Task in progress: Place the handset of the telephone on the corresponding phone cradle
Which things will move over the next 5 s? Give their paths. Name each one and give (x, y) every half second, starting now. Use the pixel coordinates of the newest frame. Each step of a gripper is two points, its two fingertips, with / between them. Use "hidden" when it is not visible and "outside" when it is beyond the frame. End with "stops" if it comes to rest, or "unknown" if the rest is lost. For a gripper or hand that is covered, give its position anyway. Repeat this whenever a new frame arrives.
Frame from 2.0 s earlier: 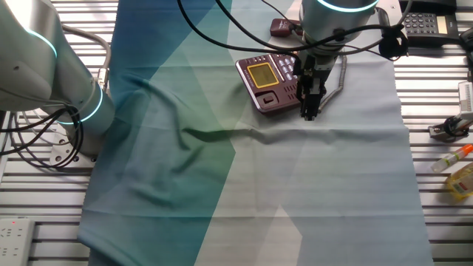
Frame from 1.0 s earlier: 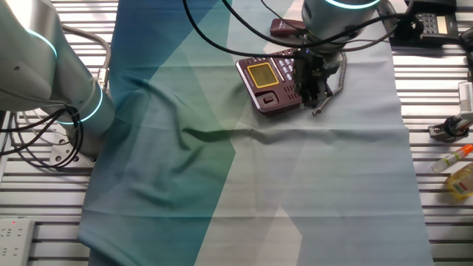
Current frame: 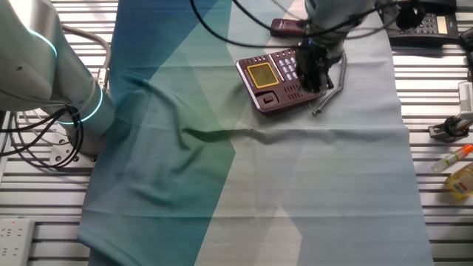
gripper: (303, 89)/(303, 89) (317, 73)/(317, 73) stops

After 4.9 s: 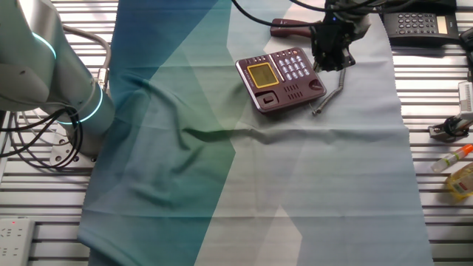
gripper: (317, 71)/(317, 71) (318, 70)/(318, 70) (316, 56)/(316, 56) (313, 41)/(313, 41) (310, 26)/(310, 26) (309, 17)/(309, 17) (308, 13)/(308, 13) (308, 13)/(308, 13) (307, 10)/(307, 20) (307, 10)/(306, 25) (305, 12)/(304, 28)

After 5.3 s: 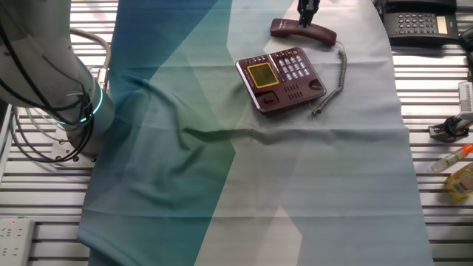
gripper: (303, 14)/(302, 30) (301, 18)/(300, 34) (299, 24)/(299, 36) (299, 22)/(299, 36) (298, 18)/(298, 39) (297, 22)/(297, 38) (297, 23)/(296, 38) (297, 23)/(297, 37) stops

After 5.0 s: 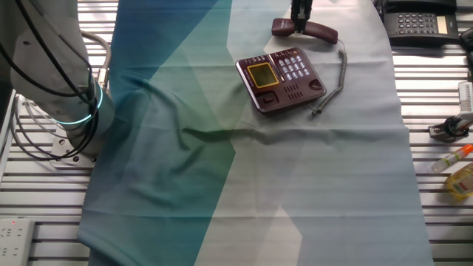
maroon telephone handset: (305, 30) (306, 29) (307, 26) (307, 25) (308, 23) (308, 20) (308, 23) (307, 28) (304, 36) (302, 46) (302, 55)
gripper: (299, 23)/(299, 35) (300, 22)/(300, 34) (300, 19)/(302, 32) (300, 19)/(302, 31) (302, 13)/(305, 26) (301, 12)/(304, 25) (300, 17)/(305, 30) (298, 23)/(303, 36) (295, 31)/(301, 45) (294, 42)/(302, 55) (293, 51)/(301, 64)

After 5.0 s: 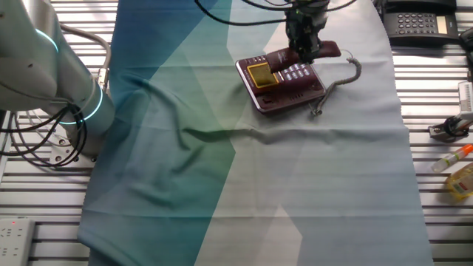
maroon telephone handset: (302, 55) (300, 62) (298, 67) (297, 71) (295, 74) stops
gripper: (293, 51)/(301, 64) (291, 57)/(299, 71) (290, 59)/(299, 73) (289, 64)/(297, 78) (286, 67)/(295, 81) stops

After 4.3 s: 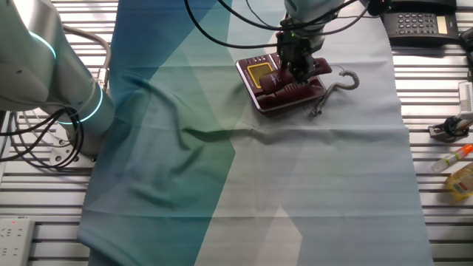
maroon telephone handset: (295, 75) (295, 75) (294, 76) (293, 79) (292, 82) (291, 84) (290, 87) stops
gripper: (286, 68)/(295, 82) (285, 69)/(295, 82) (285, 69)/(295, 82) (285, 69)/(295, 82) (284, 74)/(294, 87) (282, 78)/(292, 91) (282, 81)/(291, 94) (282, 82)/(291, 95) (281, 83)/(291, 95) (281, 83)/(291, 96) (279, 79)/(294, 98)

